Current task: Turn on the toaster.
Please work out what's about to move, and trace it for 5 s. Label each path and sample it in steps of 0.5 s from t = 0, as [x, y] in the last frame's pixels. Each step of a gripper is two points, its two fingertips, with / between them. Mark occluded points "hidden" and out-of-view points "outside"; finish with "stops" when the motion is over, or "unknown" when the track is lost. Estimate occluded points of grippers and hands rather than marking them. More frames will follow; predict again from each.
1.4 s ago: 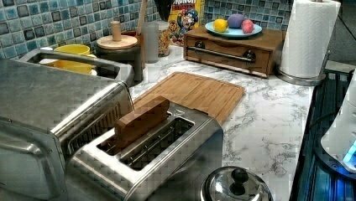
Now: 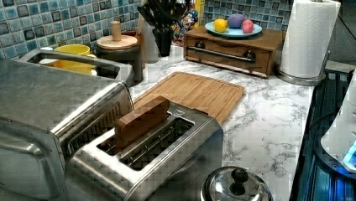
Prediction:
brown toast slice: [142, 124] [142, 124] [142, 124] [142, 124] [142, 124] [142, 124] [142, 124] [142, 134] [142, 142] [139, 144] [139, 144]
black robot gripper: [165, 56]/[164, 53] [186, 76]/[186, 74] [190, 83]/[191, 81] [189, 89]/[190, 87] [192, 96]/[192, 93] [195, 102]/[196, 100] [203, 114]/[205, 112] [199, 126]/[201, 124] [197, 135]/[199, 133] [193, 139]/[195, 137] [192, 139]/[194, 137]

